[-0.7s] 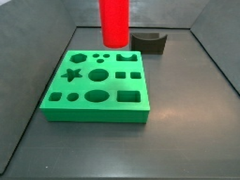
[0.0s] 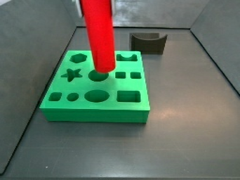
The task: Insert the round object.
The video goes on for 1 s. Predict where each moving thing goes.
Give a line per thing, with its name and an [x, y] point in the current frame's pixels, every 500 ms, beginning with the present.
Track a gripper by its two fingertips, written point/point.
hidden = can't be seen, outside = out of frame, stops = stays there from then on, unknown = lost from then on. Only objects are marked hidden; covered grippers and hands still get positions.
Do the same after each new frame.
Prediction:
red cylinder: [100, 31] [96, 41] [92, 48]
robot gripper: [82, 17]/[113, 16] [79, 30]/[108, 28] [76, 37]/[103, 36]

